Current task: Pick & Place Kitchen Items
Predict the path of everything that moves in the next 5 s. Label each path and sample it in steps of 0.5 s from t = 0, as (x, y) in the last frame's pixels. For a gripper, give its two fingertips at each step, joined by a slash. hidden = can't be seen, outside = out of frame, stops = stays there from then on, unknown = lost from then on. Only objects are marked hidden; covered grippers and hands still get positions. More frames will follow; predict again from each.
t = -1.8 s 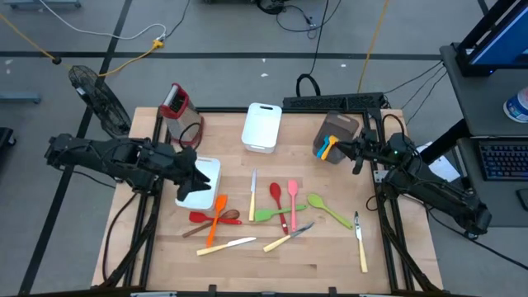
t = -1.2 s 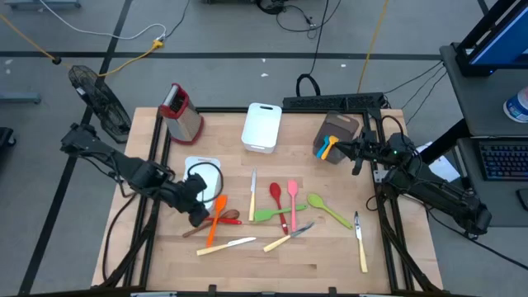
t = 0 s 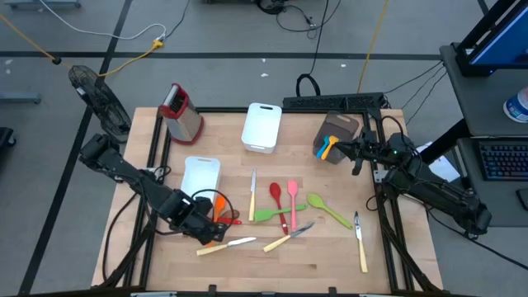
orange spatula: (216, 219) (216, 219) (216, 219) (216, 219) (216, 219) (216, 220) (215, 220) (214, 220) (233, 206) (251, 191) (266, 177)
robot's left gripper: (205, 234)/(214, 237) (204, 239)/(213, 240) (207, 236)/(216, 237) (206, 234)/(215, 236) (205, 235)/(214, 237) (202, 234)/(211, 236) (206, 235)/(207, 236) (207, 235)/(207, 235) (210, 232)/(210, 232) (238, 217)/(238, 217) (270, 197)/(270, 197)
robot's right gripper: (335, 144)/(335, 144) (335, 144)/(335, 144) (335, 144)/(335, 144) (335, 144)/(335, 144) (335, 144)/(335, 144) (335, 144)/(335, 144) (335, 144)/(335, 144) (335, 144)/(335, 144) (335, 144)/(335, 144) (335, 144)/(335, 144) (334, 156)/(334, 156)

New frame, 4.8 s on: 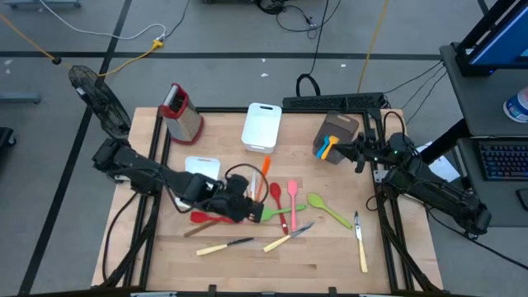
orange spatula: (262, 182) (273, 168) (285, 154) (293, 146) (295, 148) (297, 150) (297, 150) (297, 150) (296, 148) (297, 136) (303, 130)
robot's left gripper: (259, 205)/(259, 205) (281, 185)/(282, 186) (288, 169)/(288, 169) (291, 170)/(291, 170) (294, 170)/(294, 170) (294, 172)/(295, 172) (294, 170)/(295, 170) (293, 169)/(296, 170) (283, 170)/(290, 179) (261, 167)/(270, 177) (260, 159)/(266, 171)
robot's right gripper: (334, 147)/(334, 147) (337, 158)/(337, 158) (326, 164)/(324, 162) (310, 167)/(305, 160) (295, 167)/(289, 158) (290, 166)/(286, 160) (288, 164)/(288, 163) (288, 164)/(288, 163) (287, 161)/(286, 161) (289, 149)/(289, 149) (295, 140)/(295, 141)

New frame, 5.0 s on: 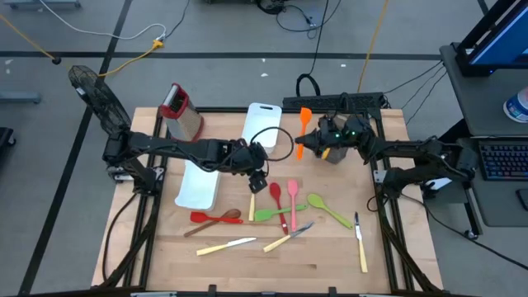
orange spatula: (303, 130) (326, 134) (332, 137) (333, 138) (335, 139) (335, 141) (335, 141) (334, 141) (333, 143) stops
robot's left gripper: (260, 159)/(266, 171) (257, 144)/(262, 157) (257, 143)/(261, 155) (257, 143)/(261, 156) (257, 143)/(261, 155) (257, 143)/(262, 155) (258, 145)/(262, 158) (258, 146)/(262, 158) (258, 146)/(262, 158) (260, 157)/(263, 170) (258, 175)/(262, 188)
robot's right gripper: (295, 140)/(295, 141) (318, 137)/(318, 138) (324, 138)/(324, 139) (327, 138)/(327, 140) (330, 135)/(329, 138) (330, 134)/(329, 138) (331, 132)/(330, 136) (330, 131)/(328, 139) (332, 124)/(328, 132) (338, 122)/(332, 128) (347, 136)/(340, 137)

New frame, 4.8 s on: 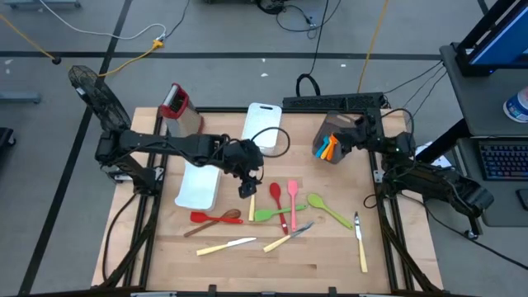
robot's left gripper: (259, 169)/(262, 182) (257, 183)/(263, 194) (255, 189)/(265, 195) (250, 206)/(257, 216) (238, 210)/(242, 224) (238, 210)/(239, 225) (239, 212)/(239, 226) (238, 212)/(238, 226) (235, 214)/(235, 227) (237, 215)/(237, 223) (238, 215)/(239, 218)
robot's right gripper: (340, 129)/(334, 134) (354, 141)/(345, 140) (350, 143)/(342, 143) stops

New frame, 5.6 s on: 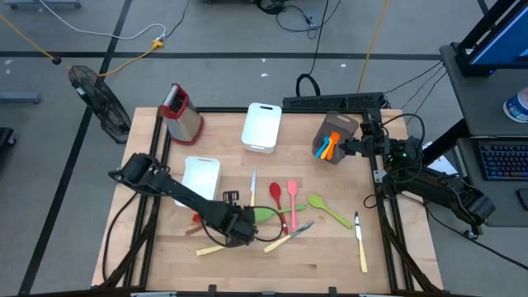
red spatula: (217, 218) (225, 218) (234, 221) (248, 224) (267, 217) (278, 200) (282, 187) (288, 178) (292, 173) (298, 169) (302, 169)
robot's left gripper: (240, 214)/(240, 216) (249, 212)/(249, 213) (260, 212)/(261, 213) (274, 212)/(274, 213) (291, 199)/(291, 199) (298, 179)/(299, 179) (296, 164)/(296, 164) (300, 161)/(301, 161) (302, 153)/(303, 152) (308, 148)/(308, 147) (309, 148)/(310, 147)
robot's right gripper: (347, 145)/(340, 145) (347, 145)/(340, 145) (347, 145)/(340, 145) (347, 146)/(340, 144) (346, 151)/(339, 149) (334, 159)/(328, 153) (329, 157)/(325, 147) (319, 162)/(316, 151) (302, 159)/(302, 149) (298, 159)/(299, 149) (298, 157)/(300, 151)

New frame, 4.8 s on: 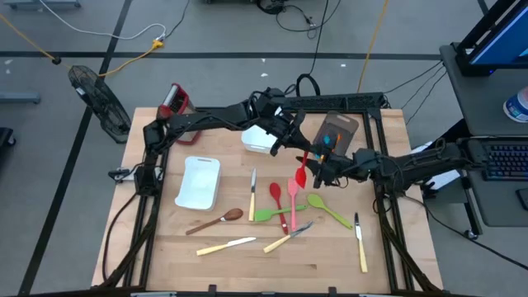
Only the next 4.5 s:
red spatula: (303, 169) (302, 168) (303, 165) (304, 163) (309, 160) (319, 150) (327, 140) (330, 132) (332, 124) (333, 120)
robot's left gripper: (310, 147)/(310, 147) (310, 152)/(310, 151) (309, 150)/(312, 147) (306, 141)/(313, 137) (299, 124)/(308, 122) (295, 110)/(302, 113) (295, 105)/(298, 118) (293, 123)/(296, 144) (291, 136)/(292, 159) (284, 137)/(285, 162)
robot's right gripper: (297, 157)/(299, 149) (299, 156)/(299, 155) (300, 156)/(301, 155) (301, 155)/(301, 155) (302, 154)/(302, 153) (309, 152)/(310, 151) (319, 151)/(319, 151) (319, 142)/(319, 142) (322, 132)/(322, 132) (326, 129)/(326, 129)

